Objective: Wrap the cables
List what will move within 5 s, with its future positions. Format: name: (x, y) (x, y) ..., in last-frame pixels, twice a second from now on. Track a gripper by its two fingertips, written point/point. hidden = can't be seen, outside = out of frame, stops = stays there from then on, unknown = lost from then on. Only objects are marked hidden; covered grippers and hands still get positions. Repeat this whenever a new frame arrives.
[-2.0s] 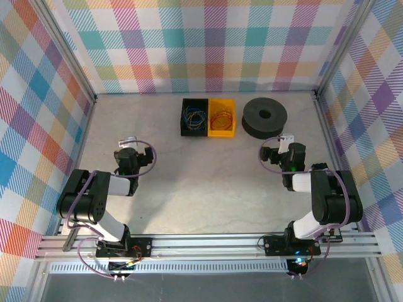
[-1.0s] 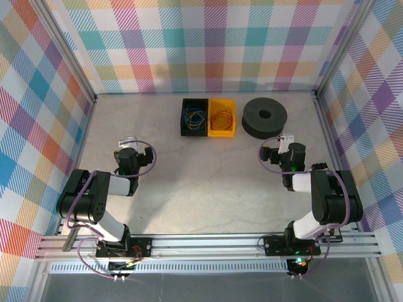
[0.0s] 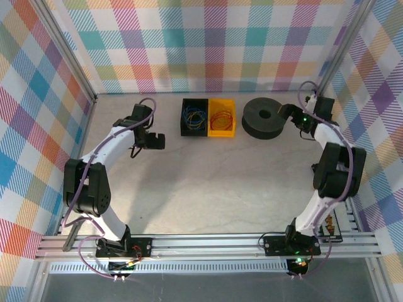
dark gray spool: (264, 118) (262, 118) (260, 118) (256, 121) (250, 124) (244, 128) (225, 148) (209, 165) stops
robot's right gripper: (282, 111)/(298, 120) (278, 110)/(286, 119) (277, 113)/(281, 118) (277, 114)/(277, 114) (286, 107)/(286, 108) (256, 121)/(256, 121) (226, 148)/(226, 149) (224, 154)/(225, 155) (225, 152)/(235, 156) (219, 110)/(236, 117) (212, 118)/(227, 129)

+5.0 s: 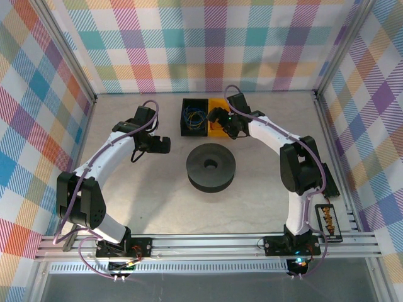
red cable: (221, 121) (221, 121) (221, 121) (221, 121) (221, 121) (222, 119) (219, 111) (214, 109) (208, 113) (205, 118) (199, 118)
robot's left gripper: (144, 143)/(166, 146) (144, 143)/(166, 147) (143, 143)/(166, 147) (142, 144)/(164, 148) (142, 144)/(164, 148) (142, 144)/(164, 149) (141, 145)/(163, 149) (143, 143)/(165, 147) (164, 134)/(182, 138) (181, 124)/(190, 128) (185, 119)/(191, 122)
robot's right gripper: (212, 118)/(227, 129) (216, 115)/(226, 124) (218, 115)/(225, 123) (220, 115)/(225, 121) (220, 115)/(224, 119) (223, 116)/(224, 116) (219, 110)/(219, 110) (216, 102)/(216, 102) (210, 109)/(210, 109) (208, 112)/(208, 112) (201, 113)/(201, 113)

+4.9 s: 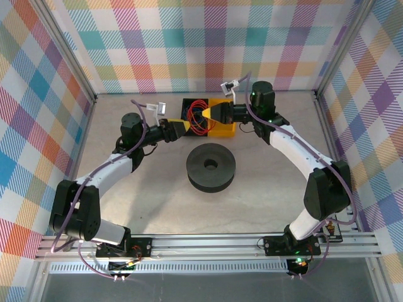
red cable: (200, 117) (196, 120) (193, 121) (179, 120) (169, 119) (174, 120) (180, 122) (181, 123) (183, 122) (194, 115) (204, 109)
robot's left gripper: (185, 119)/(190, 123) (186, 119)/(189, 121) (184, 121)/(184, 121) (163, 118)/(163, 118) (140, 119)/(140, 119) (152, 115)/(153, 115) (167, 120)/(168, 120) (167, 120)/(167, 120) (165, 118)/(166, 118) (164, 117)/(165, 117) (141, 116)/(142, 116)
robot's right gripper: (203, 112)/(203, 112) (196, 116)/(196, 116) (196, 116)/(196, 116) (236, 106)/(236, 106) (272, 118)/(272, 118) (241, 117)/(258, 118) (200, 122)/(216, 119) (198, 129)/(206, 128) (199, 130)/(200, 130) (199, 129)/(199, 129) (290, 105)/(290, 105)

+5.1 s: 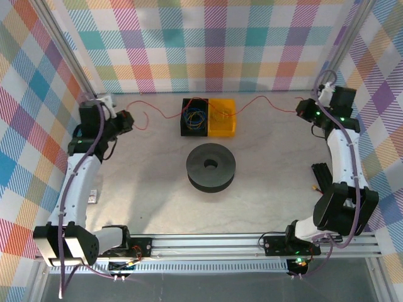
red cable: (203, 108) (196, 113) (190, 117) (204, 132) (218, 147) (220, 143) (223, 140) (223, 140) (223, 140) (224, 140) (219, 126)
robot's left gripper: (130, 114)/(130, 114) (91, 114)/(91, 114) (79, 115)/(79, 114) (79, 114)/(79, 113) (107, 104)/(108, 104) (139, 134)/(151, 133) (138, 164)/(159, 160) (142, 168)/(158, 163) (144, 168)/(152, 166) (145, 167)/(145, 167) (140, 142)/(140, 142)
robot's right gripper: (300, 106)/(300, 106) (309, 114)/(309, 114) (310, 120)/(310, 121) (319, 121)/(319, 121) (303, 107)/(303, 107) (308, 114)/(308, 114) (307, 115)/(308, 116) (305, 118)/(305, 118) (304, 117)/(304, 117) (304, 117)/(304, 117) (297, 114)/(302, 120)

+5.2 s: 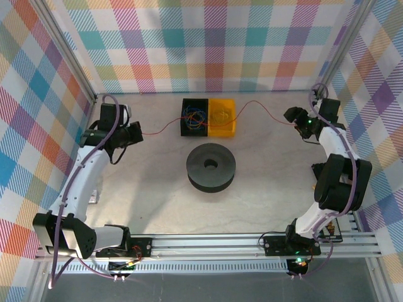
red cable: (218, 120) (219, 127) (219, 132) (224, 132) (227, 132) (224, 127) (222, 121) (222, 117) stops
robot's left gripper: (137, 131)/(138, 131) (136, 121)/(137, 121) (146, 116)/(146, 116) (155, 111)/(155, 111) (156, 109)/(156, 109) (154, 110)/(154, 110) (150, 128)/(151, 128) (139, 147)/(155, 148) (165, 162)/(181, 160) (189, 167)/(203, 164) (204, 159)/(204, 159)
robot's right gripper: (287, 115)/(297, 125) (278, 106)/(291, 118) (194, 100)/(205, 86) (169, 120)/(175, 110) (164, 121)/(169, 113) (168, 110)/(168, 110) (167, 100)/(167, 100) stops

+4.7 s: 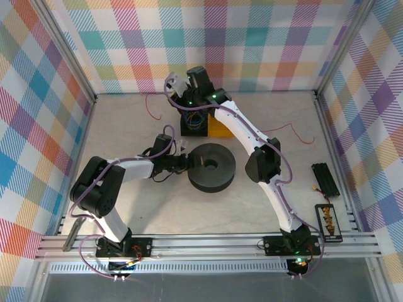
dark gray spool: (211, 167) (207, 159) (165, 156) (156, 155) (155, 156) (155, 158) (155, 150) (153, 144) (151, 142) (152, 140) (153, 138)
red cable: (224, 116) (224, 116) (225, 116) (226, 116) (226, 116) (226, 118) (227, 125) (227, 132) (230, 137) (226, 134) (226, 135)
robot's left gripper: (194, 164)/(204, 162) (201, 152)/(201, 151) (165, 151)/(167, 151) (160, 148)/(166, 150) (122, 132)/(148, 135) (138, 159)/(144, 159) (144, 147)/(145, 147) (141, 142)/(142, 142) (140, 141)/(141, 141) (141, 139)/(142, 139) (142, 137)/(143, 137)
robot's right gripper: (169, 98)/(169, 98) (170, 98)/(170, 98) (174, 94)/(174, 94) (176, 94)/(176, 94) (176, 96)/(176, 96) (175, 99)/(175, 99) (173, 113)/(173, 113) (173, 117)/(173, 116) (178, 123)/(178, 123) (175, 114)/(175, 114) (175, 118)/(175, 118)

